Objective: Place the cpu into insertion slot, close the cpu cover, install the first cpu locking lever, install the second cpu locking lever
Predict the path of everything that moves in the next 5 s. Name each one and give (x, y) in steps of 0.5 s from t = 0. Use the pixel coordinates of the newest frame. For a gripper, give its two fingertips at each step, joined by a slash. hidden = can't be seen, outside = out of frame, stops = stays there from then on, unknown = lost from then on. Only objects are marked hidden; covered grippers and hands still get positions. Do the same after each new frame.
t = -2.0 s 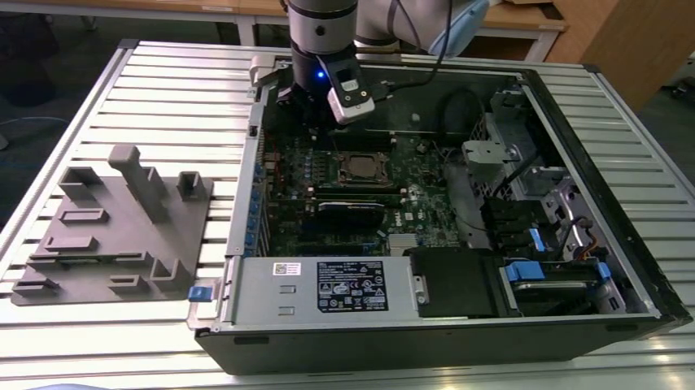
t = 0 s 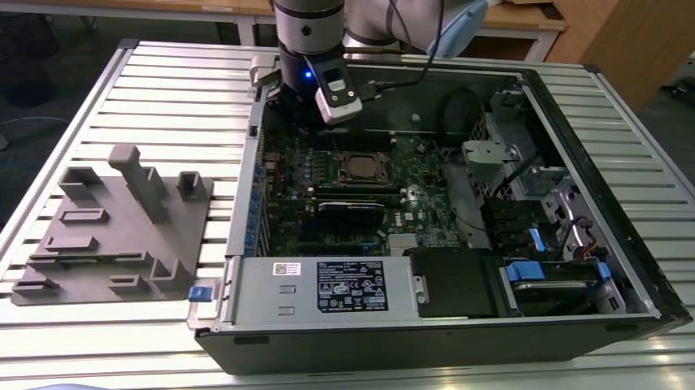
gripper: (315, 143)/(314, 143) (314, 141)/(314, 141) (314, 139)/(314, 139) (315, 137)/(314, 137) (315, 132)/(315, 132) (315, 131)/(315, 131) (316, 131)/(315, 131) (317, 131)/(317, 131) (320, 131)/(319, 131) stops

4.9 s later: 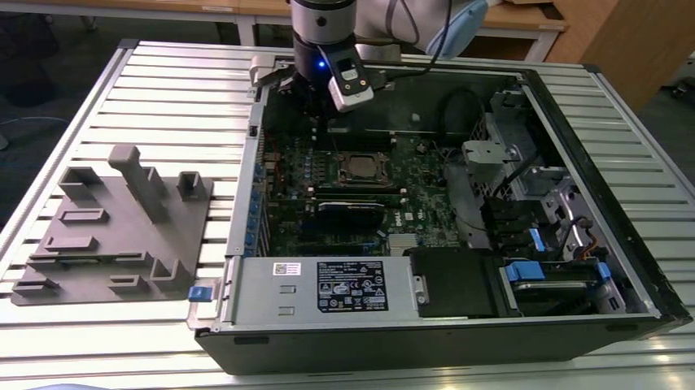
metal cpu locking lever: (335, 143) (335, 143) (335, 143) (335, 143) (335, 143) (335, 143) (337, 141) (348, 141) (355, 142) stops
gripper: (324, 131)/(324, 131) (324, 131)/(324, 131) (323, 131)/(322, 131) (322, 131)/(321, 131) (322, 128)/(321, 128) (325, 128)/(325, 128) (332, 128)/(332, 128) (338, 128)/(338, 128) stops

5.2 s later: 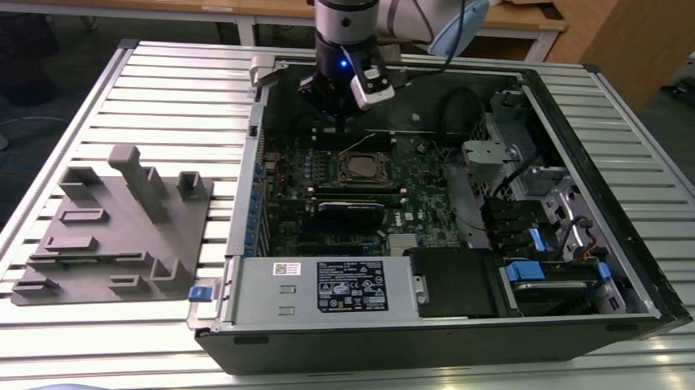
gripper: (341, 130)/(341, 130) (344, 131)/(344, 131) (349, 132)/(349, 132) (351, 132)/(351, 132) (351, 133)/(351, 133) (351, 134)/(351, 134) (351, 134)/(351, 134) (351, 135)/(351, 135) (352, 136)/(352, 136) stops

